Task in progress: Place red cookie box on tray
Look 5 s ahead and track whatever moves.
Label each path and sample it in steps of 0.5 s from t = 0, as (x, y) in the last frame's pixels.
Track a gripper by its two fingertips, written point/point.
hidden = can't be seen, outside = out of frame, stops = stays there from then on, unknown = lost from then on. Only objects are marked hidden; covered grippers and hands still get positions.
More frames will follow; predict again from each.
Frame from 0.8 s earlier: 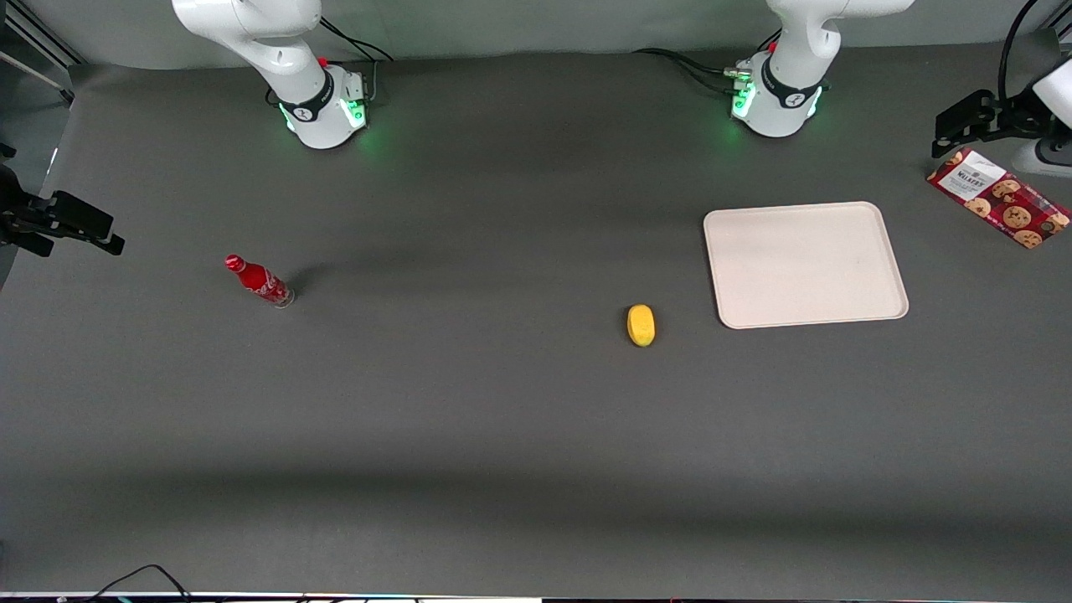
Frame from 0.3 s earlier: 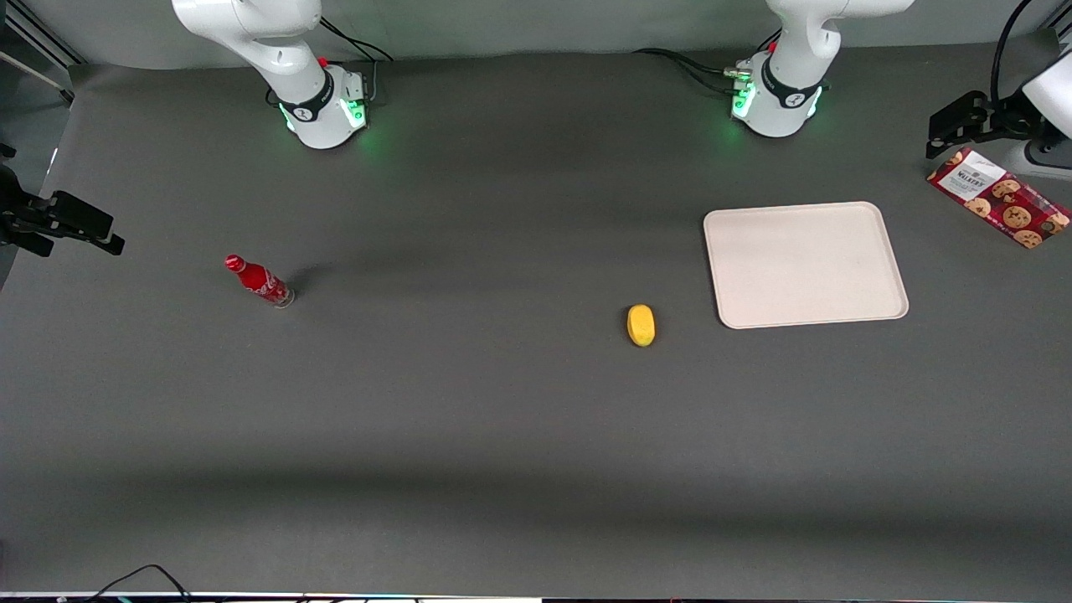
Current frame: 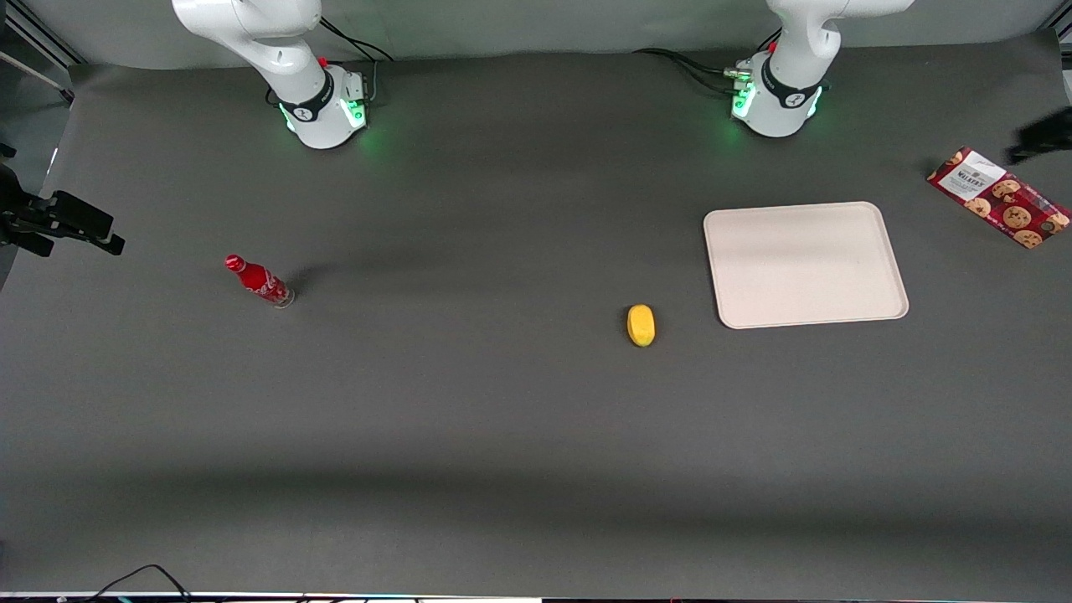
red cookie box: (1000, 198) (1000, 198) (1000, 198) (1001, 198) (1001, 198) (1016, 209) (1060, 205) (1070, 200) (1015, 218) (943, 235) (889, 246)
right gripper: (1010, 157)/(1018, 136) outside outside outside (1030, 226)/(1035, 218) (1043, 236)/(1049, 228) outside outside (995, 273)/(1002, 261) (950, 272)/(955, 261) (895, 272)/(898, 262)

